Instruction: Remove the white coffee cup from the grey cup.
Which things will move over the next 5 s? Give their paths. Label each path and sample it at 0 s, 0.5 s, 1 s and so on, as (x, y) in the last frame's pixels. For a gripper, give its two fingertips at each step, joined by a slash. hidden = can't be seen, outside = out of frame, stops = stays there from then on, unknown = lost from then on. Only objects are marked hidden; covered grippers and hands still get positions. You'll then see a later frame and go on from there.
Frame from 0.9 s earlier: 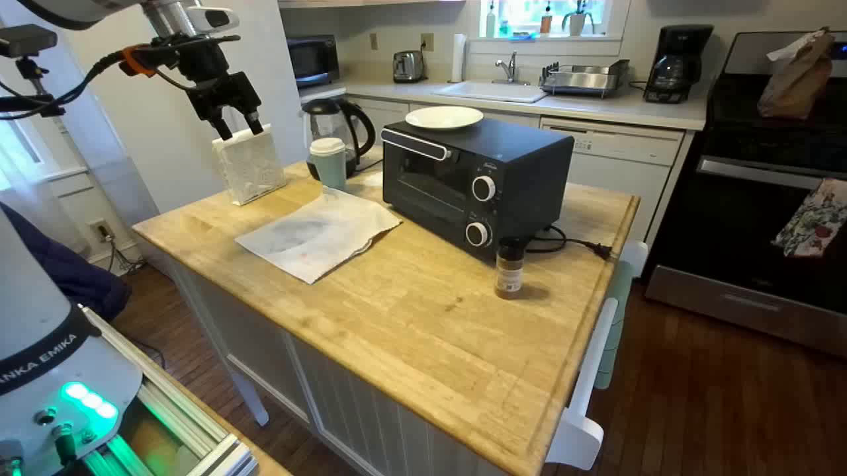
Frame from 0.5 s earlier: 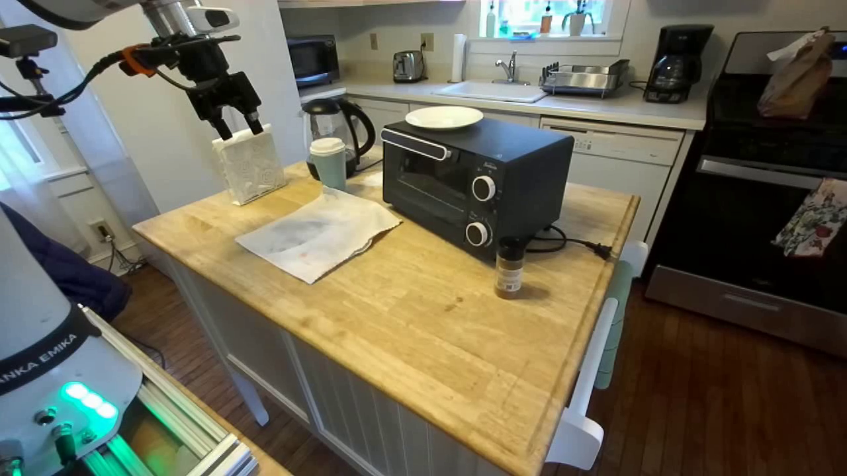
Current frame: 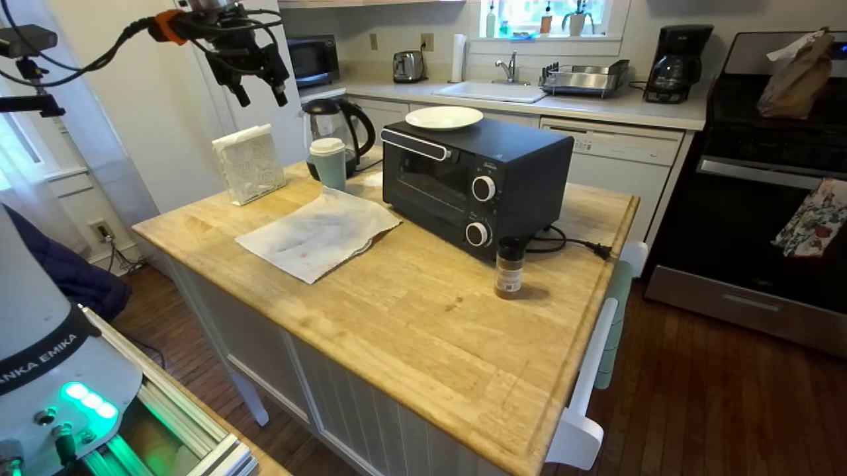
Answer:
gripper: (283, 104)/(249, 105) (327, 89)/(293, 84) (343, 97)/(311, 91) (368, 123)/(339, 116) (366, 131)/(337, 124) (364, 129)/(335, 122) (353, 136)/(328, 130) (348, 147)/(332, 143) (348, 143)/(335, 140) (344, 146)/(340, 144) (341, 143)/(340, 143)

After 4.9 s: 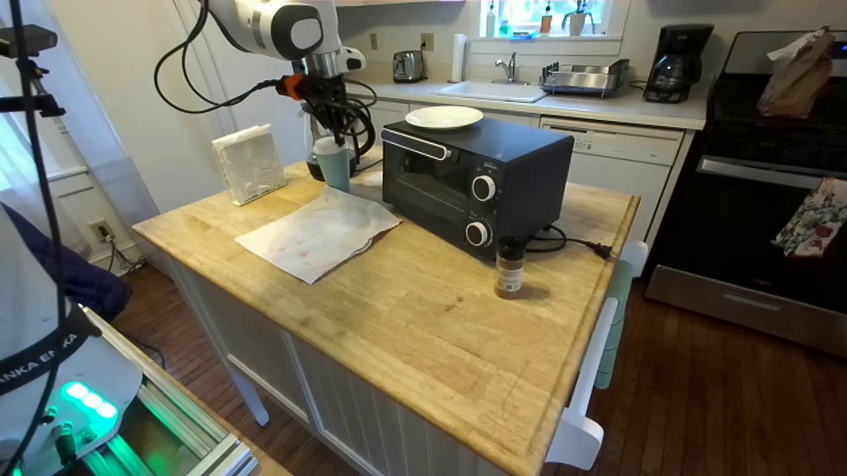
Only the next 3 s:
white coffee cup: (333, 161) (331, 148) (324, 123) (307, 126) (287, 138) (286, 161) (286, 173)
gripper: (341, 144)/(341, 144) (339, 129)/(338, 129) (331, 104)/(330, 104) (307, 79)/(306, 79) (293, 110)/(293, 110) (293, 142)/(292, 142) (295, 155)/(290, 155)

